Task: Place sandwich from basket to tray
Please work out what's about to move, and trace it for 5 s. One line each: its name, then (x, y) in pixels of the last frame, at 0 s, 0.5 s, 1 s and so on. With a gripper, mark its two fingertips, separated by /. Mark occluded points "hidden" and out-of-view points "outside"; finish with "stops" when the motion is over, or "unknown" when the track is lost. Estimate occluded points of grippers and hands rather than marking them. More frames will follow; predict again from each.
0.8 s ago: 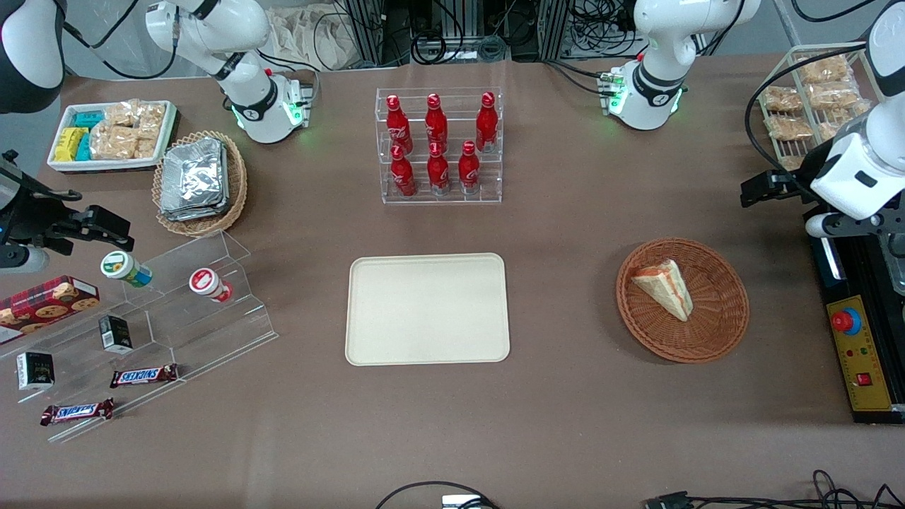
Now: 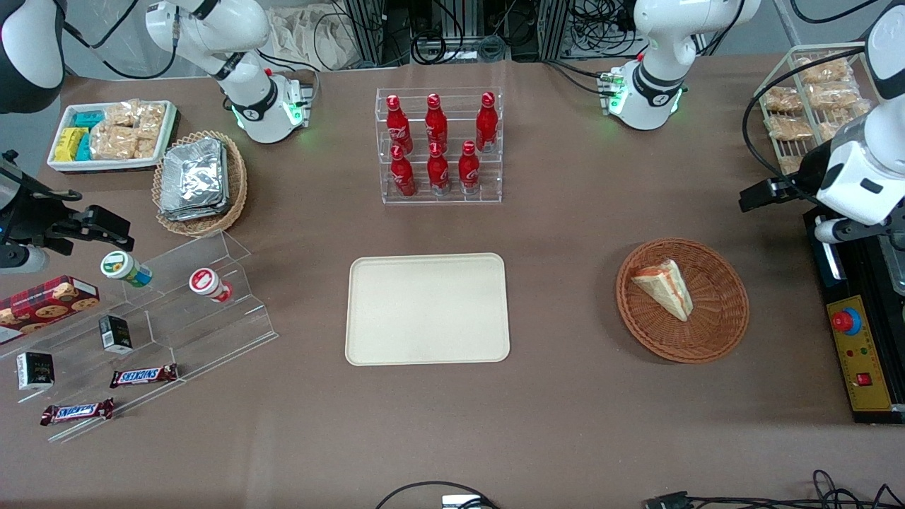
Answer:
wrapped triangular sandwich: (665, 288) (665, 288) (665, 288) (665, 288) (663, 287) (658, 281) (635, 279) (542, 293) hidden hidden hidden
gripper: (743, 207)/(795, 194) (711, 240)/(751, 214) (678, 279)/(711, 256) (658, 287)/(688, 265) (646, 289)/(671, 270) (659, 276)/(672, 269) (634, 258)/(644, 258) (537, 275)/(546, 275) (487, 286)/(496, 287) (480, 288)/(488, 288) (471, 289)/(502, 291)

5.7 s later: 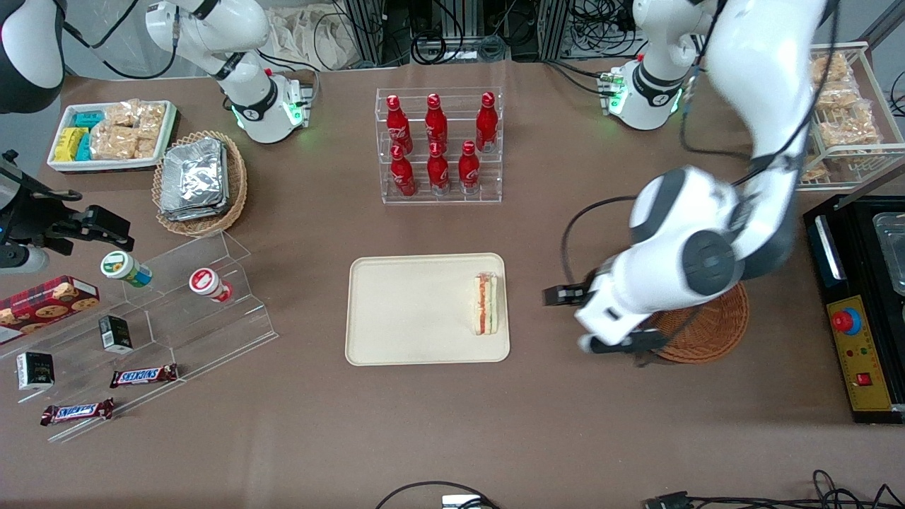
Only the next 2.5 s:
gripper: (551, 300)/(595, 297) (665, 227)/(723, 224) (719, 213)/(777, 207) (738, 201)/(796, 195) (756, 202)/(814, 200) (740, 206)/(799, 207)

